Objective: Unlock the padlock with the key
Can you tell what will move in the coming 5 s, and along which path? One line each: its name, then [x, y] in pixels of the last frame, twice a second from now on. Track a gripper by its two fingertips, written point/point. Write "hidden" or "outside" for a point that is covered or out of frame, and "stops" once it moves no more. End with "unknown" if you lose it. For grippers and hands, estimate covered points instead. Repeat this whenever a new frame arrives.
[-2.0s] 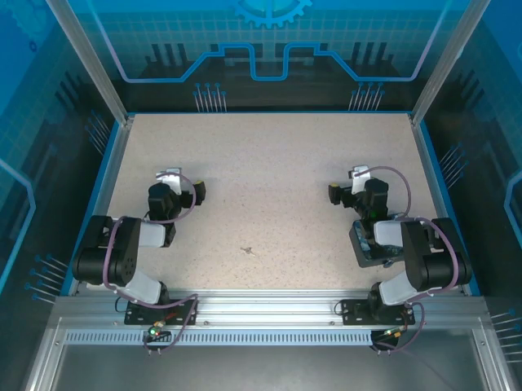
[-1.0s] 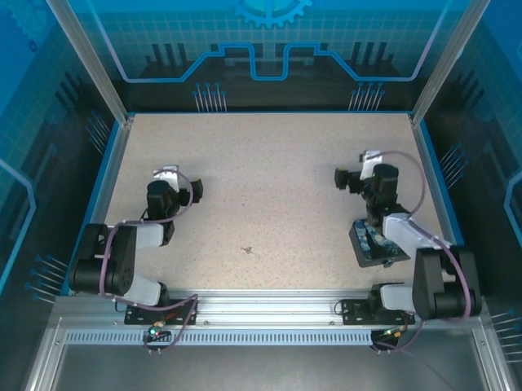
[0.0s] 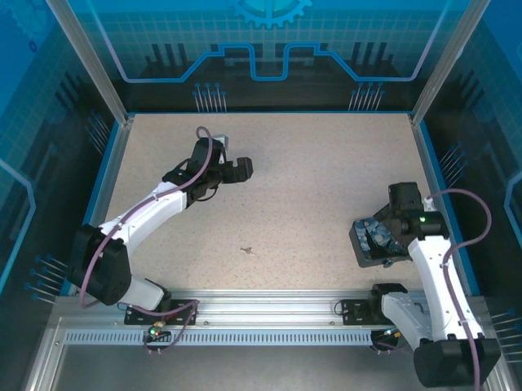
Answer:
blue painted tin box: [382, 240] [376, 233] [348, 208] [347, 207] [328, 204] [288, 198] [285, 197] [286, 196] [277, 197] [272, 195] [272, 194]
small blue padlock: [387, 264] [386, 258] [341, 229] [340, 227] [325, 224] [291, 218] [288, 218] [288, 218] [276, 218] stops
robot's left gripper: [219, 168]/[246, 166] [221, 166]/[249, 162] [226, 168]/[254, 165] [224, 171]/[251, 167] [222, 177]/[249, 173] [220, 186]/[247, 181] [233, 197]/[257, 188] [255, 188]/[277, 177] [251, 182]/[273, 170] [246, 186]/[267, 173] [245, 185]/[266, 172]
robot's right gripper: [388, 219]/[411, 245] [366, 218]/[386, 240] [307, 189]/[331, 201] [360, 178]/[381, 198] [347, 188]/[363, 206] [293, 175]/[312, 188] [302, 185]/[321, 199] [300, 185]/[317, 199] [285, 193]/[303, 206] [281, 182]/[299, 196] [281, 179]/[301, 194]

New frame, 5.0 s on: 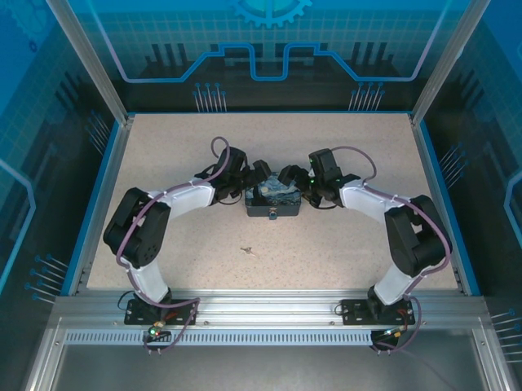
small metal keys on ring: [247, 250] [247, 250] [247, 250] hidden hidden hidden hidden hidden [280, 212] [276, 209] [269, 215]
robot's left gripper: [245, 185]/[266, 172] [220, 176]/[240, 161] [196, 196]/[214, 177] [182, 197]/[197, 175] [181, 198]/[195, 175] [182, 199]/[195, 177] [184, 200]/[197, 177] [205, 199]/[218, 178] [249, 209]/[262, 192] [253, 207]/[266, 190] [257, 204]/[267, 192]
robot's right gripper: [282, 179]/[301, 194] [288, 183]/[311, 188] [254, 246]/[266, 238] [246, 252]/[256, 242] [245, 256]/[254, 245] [248, 253]/[251, 249] [255, 251]/[255, 251] [268, 218]/[268, 218] [284, 212]/[284, 212] [280, 208]/[280, 208] [272, 216]/[272, 216]

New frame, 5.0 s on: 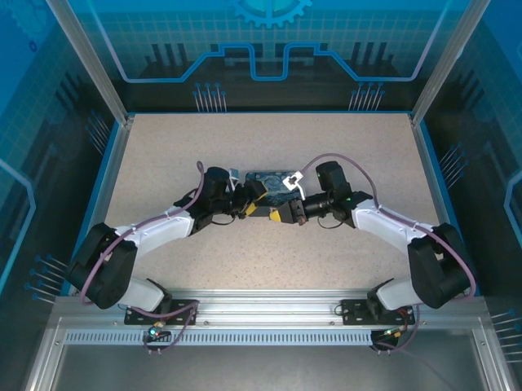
small metal keys on ring: [269, 215] [268, 215] [269, 213] [270, 212] [270, 209] [269, 204] [260, 182] [258, 170] [258, 167] stops
robot's left gripper: [257, 204]/[267, 192] [263, 200]/[269, 191] [268, 204]/[273, 198] [273, 204]/[276, 200] [275, 204]/[275, 204] [269, 199]/[269, 199] [258, 174]/[258, 174] [252, 161]/[252, 161] [252, 158]/[252, 158] stops
robot's right gripper: [272, 216]/[272, 216] [271, 218]/[271, 218] [273, 215]/[273, 215] [273, 212]/[273, 212] [274, 211]/[275, 211] [289, 208]/[302, 204] [297, 193]/[316, 199] [282, 171]/[289, 176] [263, 160]/[266, 164] [259, 158]/[261, 161] [257, 160]/[258, 162]

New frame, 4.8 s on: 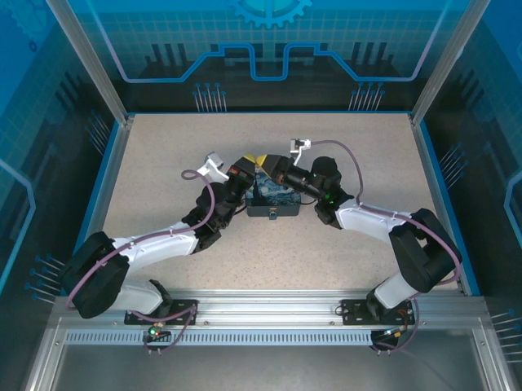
robot's right gripper: [258, 160]/[259, 161] [257, 162]/[257, 162] [261, 162]/[261, 163] [265, 164]/[265, 164] [265, 165]/[265, 165] [265, 168]/[265, 168] [264, 168]/[264, 168] [264, 168]/[264, 168] [266, 170]/[270, 178] [265, 163]/[268, 169] [258, 164]/[259, 168]

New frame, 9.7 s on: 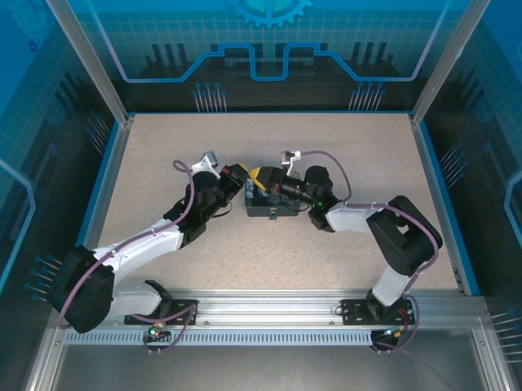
blue painted tin box: [272, 194] [272, 194] [272, 194] [272, 194] [272, 194] [272, 194] [272, 194] [272, 194] [275, 191] [279, 188] [282, 185]
small blue padlock: [272, 215] [272, 215] [272, 215] [272, 215] [272, 215] [272, 215] [272, 215] [272, 215] [276, 213] [280, 210] [283, 207]
small metal keys on ring: [249, 174] [248, 175] [248, 175] [253, 177] [281, 176] [290, 179] [294, 182] [298, 185] [296, 184] [292, 182] [289, 181]
robot's left gripper: [245, 167]/[245, 167] [244, 167]/[244, 167] [243, 168]/[243, 168] [237, 174]/[245, 165] [226, 192]/[246, 181] [230, 185]/[252, 174] [249, 185]/[273, 177] [252, 220]/[276, 222] [263, 221]/[284, 227] [267, 212]/[289, 220] [279, 207]/[299, 212]
robot's right gripper: [251, 173]/[251, 175] [251, 174]/[251, 174] [251, 174]/[251, 174] [254, 175]/[254, 175] [289, 176]/[289, 176] [299, 184]/[299, 184] [302, 185]/[302, 185] [303, 183]/[303, 183] [295, 183]/[295, 183] [291, 182]/[292, 182] [291, 179]/[291, 180]

